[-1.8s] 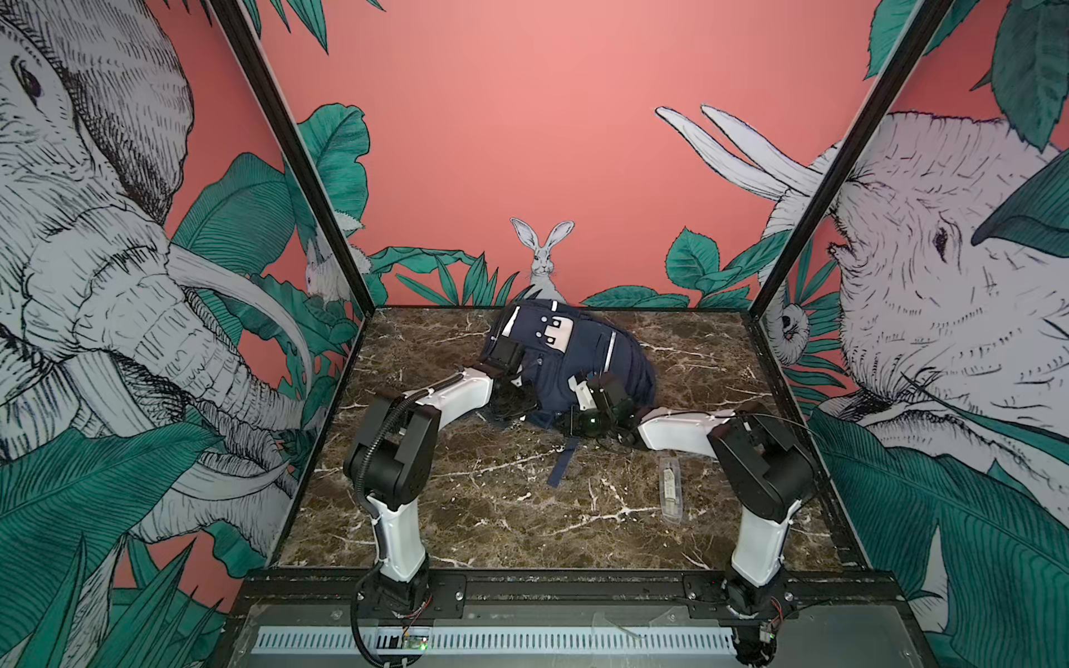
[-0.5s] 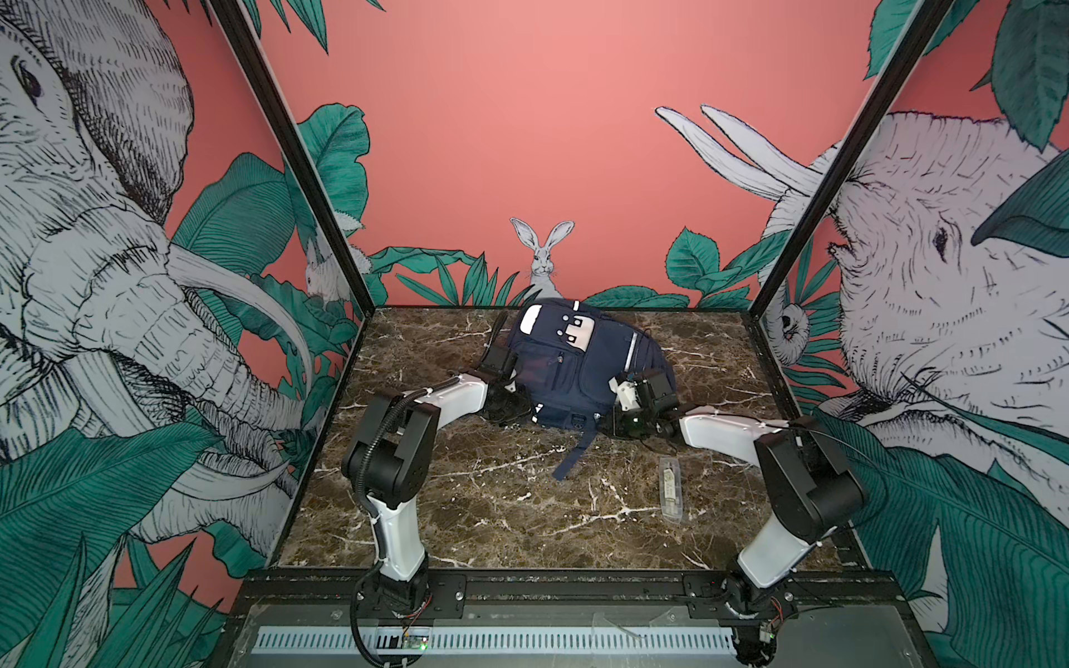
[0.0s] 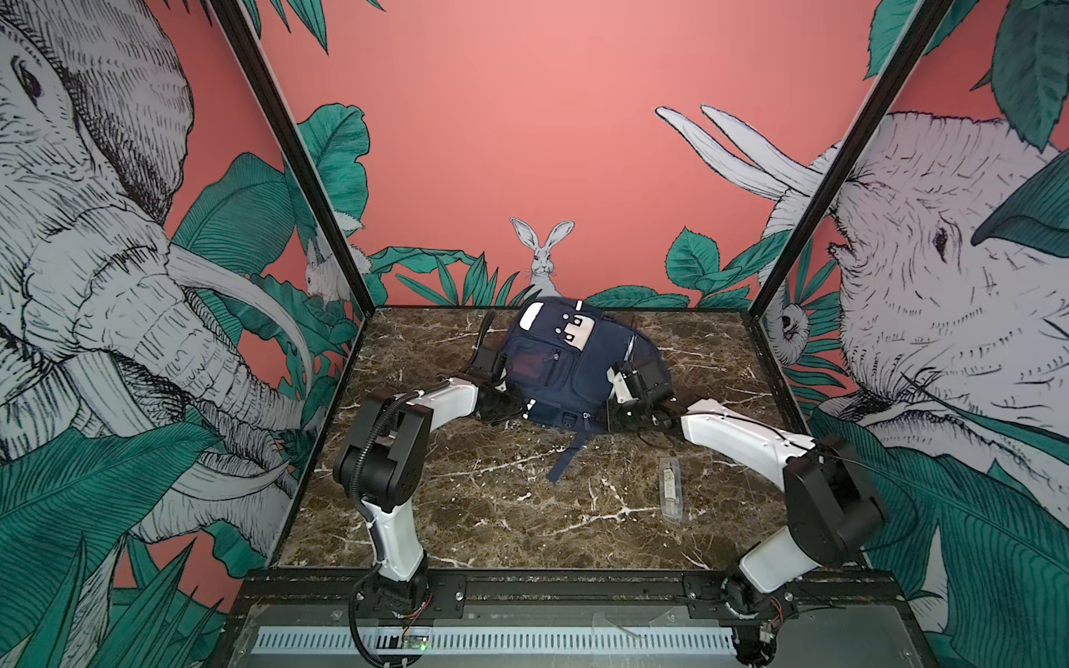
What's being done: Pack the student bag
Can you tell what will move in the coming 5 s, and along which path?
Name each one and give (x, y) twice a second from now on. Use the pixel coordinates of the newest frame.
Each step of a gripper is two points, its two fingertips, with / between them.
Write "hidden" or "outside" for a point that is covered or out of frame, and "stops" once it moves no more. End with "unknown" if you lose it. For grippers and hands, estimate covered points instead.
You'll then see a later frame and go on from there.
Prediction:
navy blue backpack: (583, 366) (581, 366) (581, 366) (582, 367) (583, 367) (579, 369) (576, 370) (565, 372) (566, 372) (565, 372) (556, 371)
left gripper: (521, 411)/(526, 404) (519, 412)/(524, 406) (519, 412)/(524, 406) (519, 413)/(524, 407) (519, 414)/(524, 407) (512, 411)/(517, 404) (512, 403)/(517, 396) (541, 404)/(544, 397) (540, 404)/(543, 397) (532, 403)/(537, 396) (507, 394)/(512, 387)
right gripper: (601, 421)/(600, 412) (580, 433)/(576, 424) (573, 433)/(568, 424) (575, 436)/(570, 428) (576, 439)/(571, 431) (602, 437)/(599, 429) (603, 436)/(599, 427) (568, 434)/(567, 426) (572, 433)/(571, 425) (583, 433)/(581, 424) (607, 432)/(605, 424)

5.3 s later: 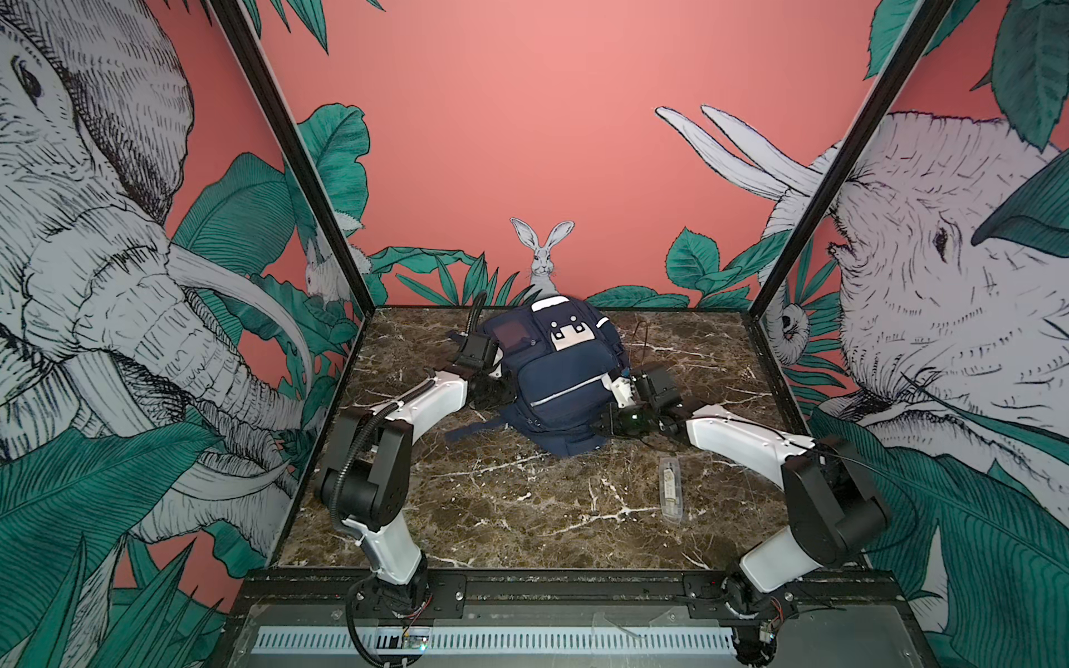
left gripper: (509, 394)/(515, 387) (518, 406)/(523, 399) (522, 410)/(527, 403) (526, 414)/(531, 407) (531, 419)/(536, 412) (556, 434)/(560, 426) (546, 426)/(550, 418) (536, 417)/(540, 411) stops
right gripper: (603, 429)/(601, 421) (581, 424)/(580, 416) (580, 423)/(579, 416) (580, 423)/(578, 416) (580, 423)/(578, 416) (580, 423)/(578, 416) (566, 427)/(564, 420) (552, 432)/(551, 423) (550, 435)/(548, 427) stops

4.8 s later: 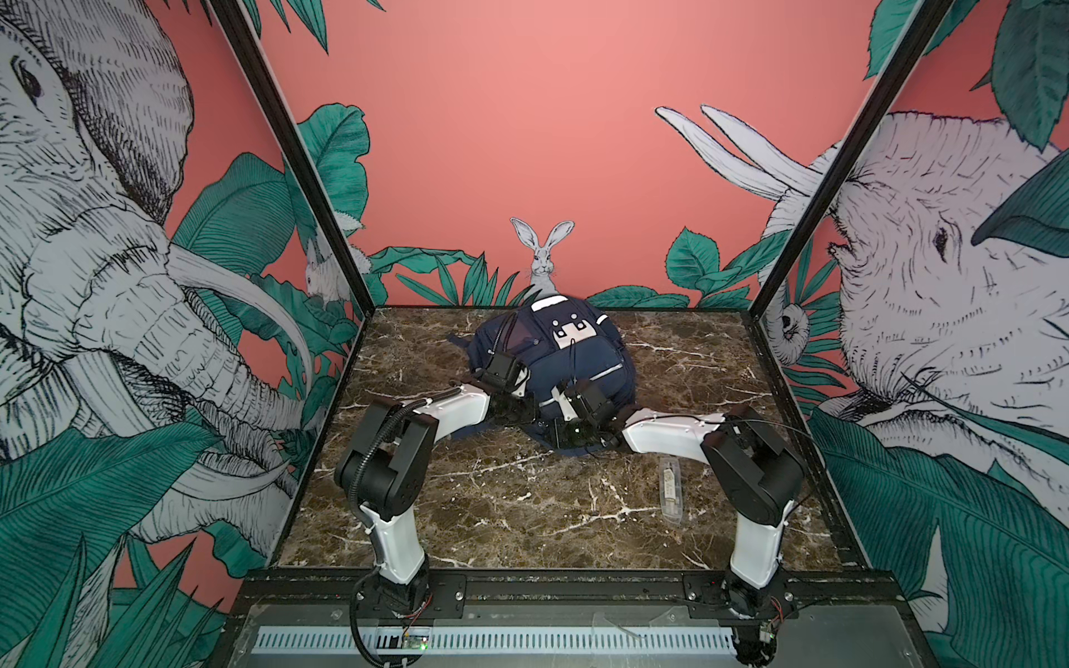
left gripper: (536, 414)/(540, 407) (534, 416)/(537, 409) (533, 416)/(536, 409) (530, 416)/(534, 410) (523, 418)/(528, 411) (524, 408)/(529, 402) (526, 399)/(531, 392) (521, 389)/(526, 382) (537, 390)/(541, 383) (559, 400)/(562, 393) (562, 405)/(565, 398)
right gripper: (548, 441)/(546, 433) (551, 441)/(550, 433) (552, 441)/(550, 432) (557, 440)/(555, 431) (574, 443)/(572, 435) (579, 446)/(577, 438) (584, 449)/(582, 441) (579, 446)/(577, 438) (587, 428)/(586, 420) (592, 416)/(591, 407) (585, 416)/(584, 408)

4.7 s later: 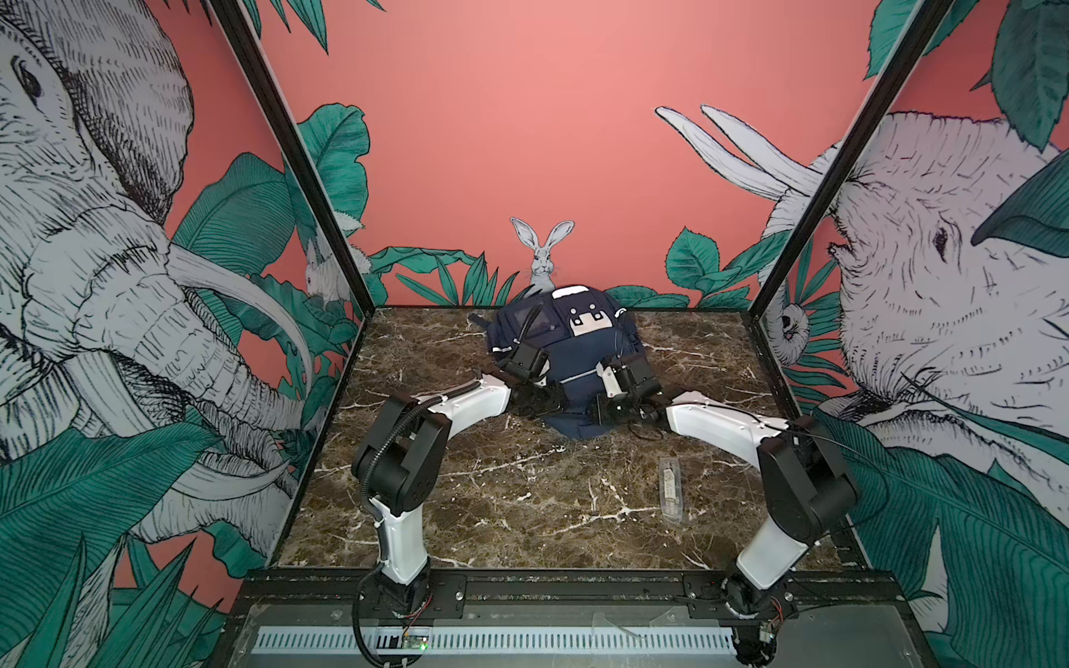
navy blue backpack: (568, 357) (568, 357) (568, 357) (568, 359) (567, 359) (566, 358) (576, 362) (588, 368) (596, 376) stops
left gripper: (563, 404)/(566, 397) (561, 405)/(564, 398) (556, 404)/(560, 397) (551, 400)/(555, 393) (548, 396)/(553, 390) (535, 385)/(540, 378) (526, 373)/(531, 365) (520, 362)/(524, 351) (513, 377)/(515, 364) (541, 404)/(546, 396) (541, 402)/(546, 396)
right gripper: (586, 416)/(585, 407) (584, 417)/(583, 408) (583, 417)/(581, 409) (582, 416)/(580, 408) (580, 417)/(578, 409) (585, 417)/(583, 409) (580, 424)/(578, 416) (571, 433)/(570, 424) stops

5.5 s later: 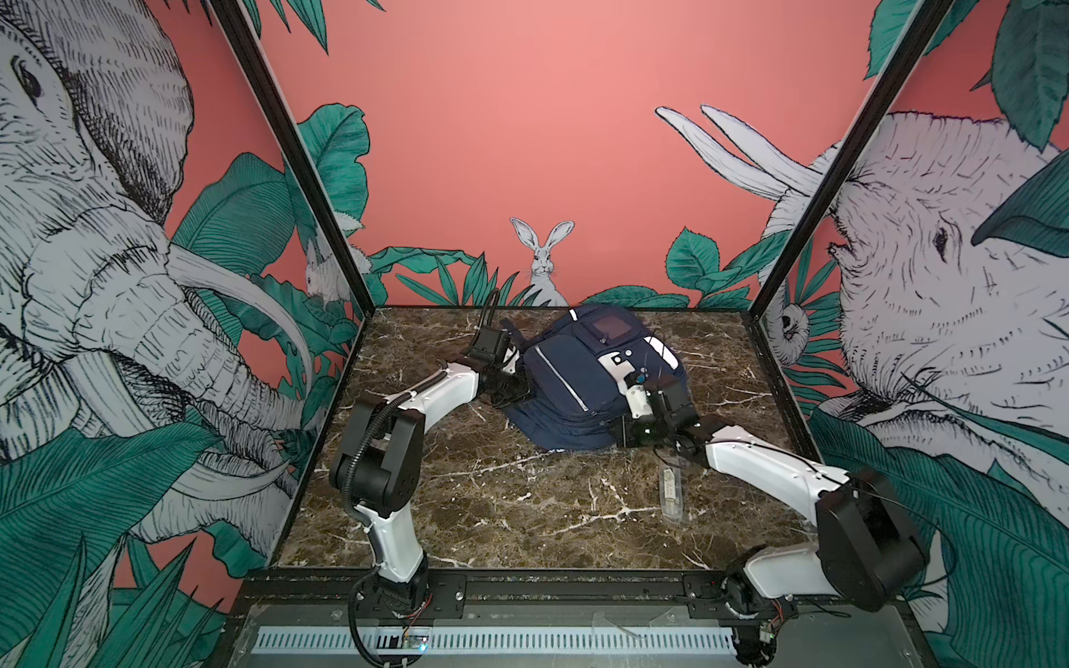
right gripper: (613, 434)/(611, 426) (627, 427)/(626, 418) (641, 419)/(640, 411) (613, 421)/(613, 407) (585, 421)/(585, 407) (578, 433)/(578, 421) (582, 432)/(581, 423) (583, 438)/(581, 429) (580, 438)/(579, 430) (585, 438)/(583, 429) (578, 445)/(576, 436)

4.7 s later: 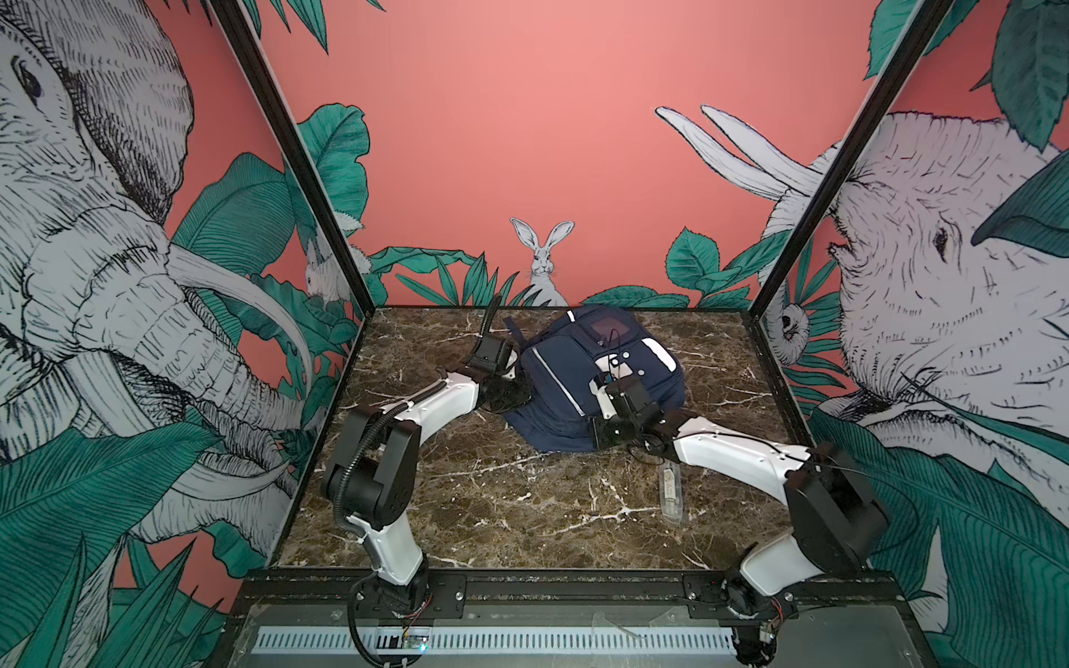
left gripper: (528, 399)/(533, 392) (528, 401)/(533, 394) (529, 402)/(534, 396) (531, 402)/(536, 396) (531, 403)/(536, 396) (531, 405)/(536, 398) (530, 408)/(535, 401) (533, 412)/(538, 405) (539, 415)/(544, 408) (543, 400)/(548, 392) (547, 385)/(552, 377)
right gripper: (588, 438)/(586, 429) (571, 449)/(570, 441) (586, 434)/(585, 426) (583, 439)/(581, 430) (582, 443)/(580, 435) (574, 444)/(572, 436) (555, 443)/(553, 435) (550, 437)/(548, 429) (552, 436)/(550, 428) (565, 446)/(564, 436) (578, 455)/(577, 444)

